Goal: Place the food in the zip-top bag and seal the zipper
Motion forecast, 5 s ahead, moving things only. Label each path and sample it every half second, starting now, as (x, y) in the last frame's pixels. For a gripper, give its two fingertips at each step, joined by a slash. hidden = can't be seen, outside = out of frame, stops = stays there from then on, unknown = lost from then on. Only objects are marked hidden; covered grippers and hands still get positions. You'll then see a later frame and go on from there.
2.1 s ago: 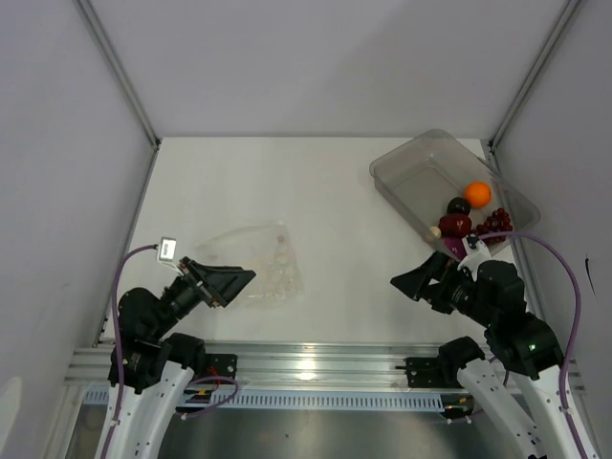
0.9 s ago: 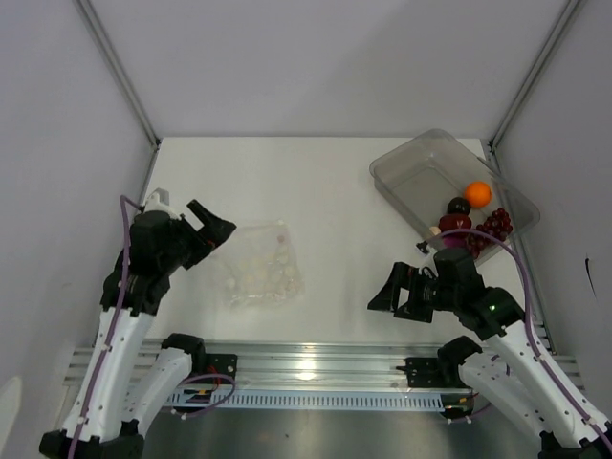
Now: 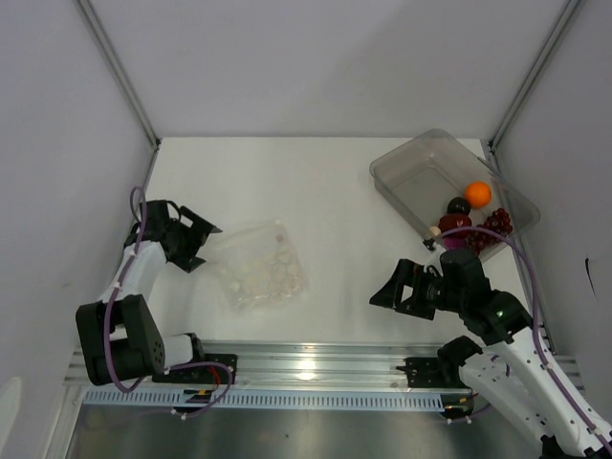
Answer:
clear zip-top bag: (255, 264) (255, 264) (258, 264) (264, 264) (281, 266) (285, 270) (293, 277) (296, 282) stops
robot's left gripper: (205, 259)/(219, 231) (190, 262)/(204, 233) (203, 268)/(213, 243) (214, 250)/(215, 245) (237, 226)/(238, 225) (263, 232)/(263, 232) (277, 246)/(277, 246) (281, 250)/(281, 250) stops
robot's right gripper: (371, 300)/(395, 307) (372, 300)/(396, 308) (373, 301)/(398, 310) (373, 299)/(398, 309) (368, 277)/(396, 288) (348, 234)/(376, 250) (324, 213)/(351, 234) (315, 231)/(339, 251) (325, 230)/(350, 252) (321, 234)/(345, 255) (316, 251)/(324, 258)

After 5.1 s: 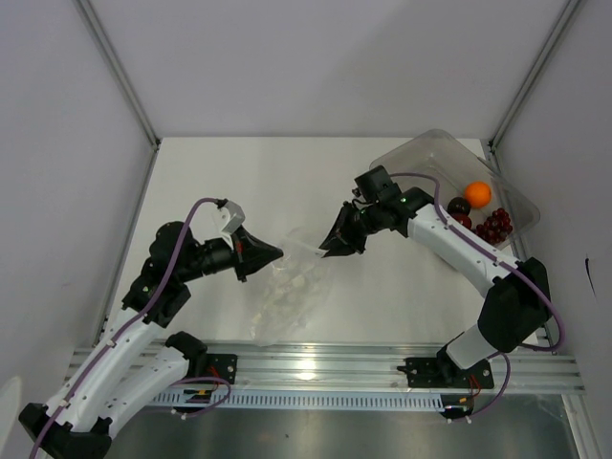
clear zip-top bag: (294, 286) (298, 277) (321, 259) (339, 264) (342, 266) (344, 265) (344, 262) (332, 258) (314, 256) stops
robot's left gripper: (283, 252)/(283, 252) (268, 244)/(280, 265) (268, 221)/(285, 231) (294, 235)/(309, 242) (309, 243)/(328, 251) (320, 249)/(339, 258) (329, 251)/(340, 255) (315, 238)/(315, 238) (296, 234)/(296, 234) (309, 234)/(309, 234) (324, 236)/(324, 236)
robot's right gripper: (317, 252)/(320, 255) (323, 248)/(323, 248) (333, 242)/(333, 242) (342, 255)/(342, 255) (343, 250)/(343, 250) (343, 249)/(343, 249) (344, 247)/(344, 247) (350, 246)/(350, 246) (353, 248)/(353, 248) (346, 242)/(378, 239) (432, 206)/(465, 223)

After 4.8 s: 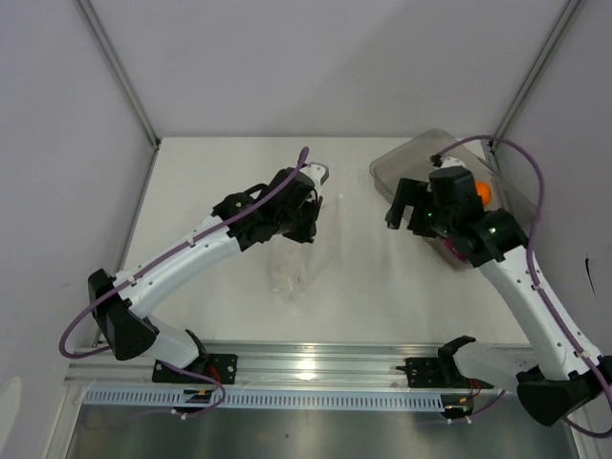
clear zip-top bag: (306, 250) (315, 255) (317, 251) (315, 251) (314, 251) (314, 251) (314, 251) (313, 251) (321, 253) (326, 257) (330, 262)
bunch of red grapes: hidden (489, 232) (488, 232) (487, 233) (486, 234) (486, 234) (481, 232) (469, 198) (417, 187) (369, 197) (355, 202)
dark red apple: hidden (455, 226) (455, 226) (455, 226) (455, 226) (455, 226) (448, 220) (445, 217) (443, 216) hidden hidden
robot's left gripper: (315, 231)/(315, 231) (325, 244)/(325, 244) (324, 240)/(324, 240) (322, 239)/(322, 239) (323, 239)/(323, 239) (323, 239)/(323, 239) (323, 240)/(323, 240) (325, 240)/(325, 240) (327, 238)/(327, 238) (335, 241)/(335, 241) (337, 241)/(337, 241)
robot's right gripper: (388, 216)/(423, 223) (458, 214)/(486, 236) (482, 202)/(507, 223) (487, 208)/(510, 227) (482, 219)/(502, 235) (486, 229)/(496, 237) (489, 223)/(491, 225) (476, 190)/(479, 192) (410, 168)/(413, 169) (353, 196)/(356, 195) (344, 195)/(347, 194)

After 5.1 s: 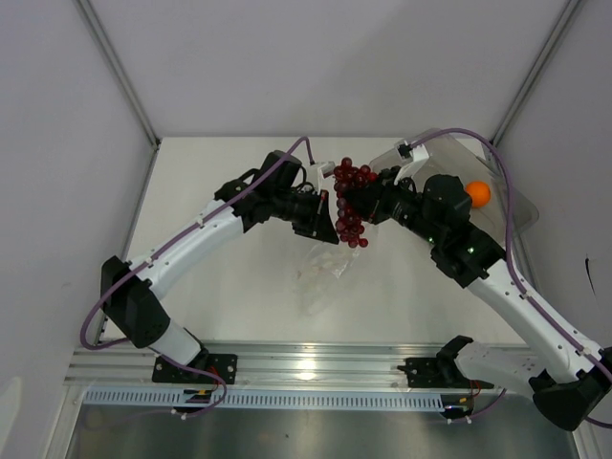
clear zip-top bag: (332, 264) (333, 269) (331, 269) (324, 260) (304, 262) (303, 262) (308, 264) (324, 261) (316, 257) (318, 254) (320, 250)
bunch of red grapes: (354, 201) (341, 206) (341, 218) (346, 235) (344, 245) (339, 249) (335, 259) (334, 267) (312, 267) stops
robot's left gripper: (338, 241)/(338, 241) (339, 241)/(339, 241) (337, 238)/(337, 238) (333, 234)/(333, 234) (330, 230)/(330, 230) (325, 228)/(325, 228) (318, 229)/(318, 229) (323, 231)/(323, 231) (320, 234)/(320, 234) stops
robot's right gripper: (344, 193)/(346, 192) (332, 198)/(335, 197) (333, 212)/(335, 211) (338, 231)/(340, 230) (337, 245)/(339, 243) (332, 249)/(335, 248) (330, 262)/(332, 261) (325, 267)/(338, 259) (331, 250)/(354, 241) (347, 277)/(368, 273) (346, 270)/(346, 270)

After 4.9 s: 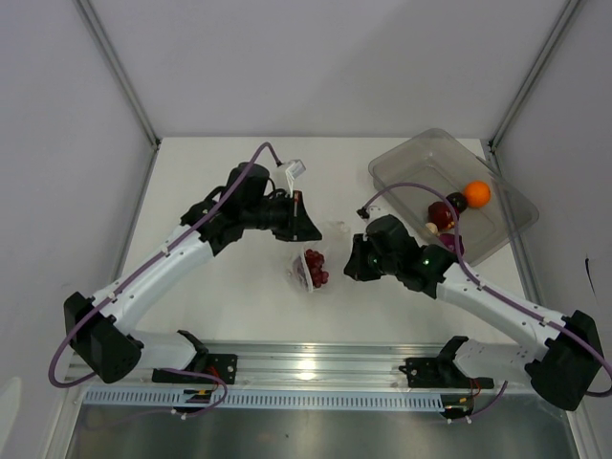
clear zip-top bag: (318, 254) (326, 235) (320, 237) (322, 232) (318, 230) (320, 232) (322, 232) stops
bunch of red grapes: (312, 269) (322, 260) (315, 262) stops
dark red apple: (443, 215) hidden hidden hidden (443, 215) (443, 215) (443, 215) (443, 215) (441, 214) (443, 207) (442, 196)
robot's left gripper: (321, 236)/(321, 236) (311, 241)/(311, 241) (305, 244)/(305, 244) (313, 234)/(313, 234) (311, 229)/(311, 229) (314, 231)/(314, 231) (316, 233)/(316, 233) stops
robot's right gripper: (345, 270)/(346, 270) (345, 218)/(345, 218) (340, 218)/(340, 218) (349, 213)/(371, 212) (431, 175)/(460, 189) (435, 194)/(462, 210) (434, 203)/(460, 218) (435, 205)/(460, 219) (434, 202)/(457, 216) (437, 195)/(458, 208) (434, 184)/(456, 197)

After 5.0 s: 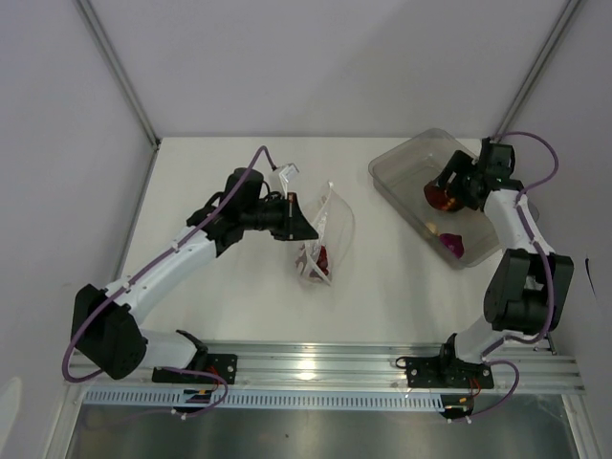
dark red apple: (442, 196) (395, 192) (349, 217) (328, 246) (327, 249) stops
robot's left gripper: (318, 235)/(318, 235) (324, 224)/(324, 224) (323, 227)/(323, 227) (316, 224)/(316, 224) (317, 224)/(317, 224) stops
robot's right gripper: (434, 184)/(456, 197) (390, 183)/(414, 189) (344, 210)/(369, 209) (330, 225)/(351, 223) (329, 221)/(353, 218) (416, 178)/(446, 189) (441, 215)/(467, 235) (439, 228)/(464, 249) (438, 233)/(463, 253) stops

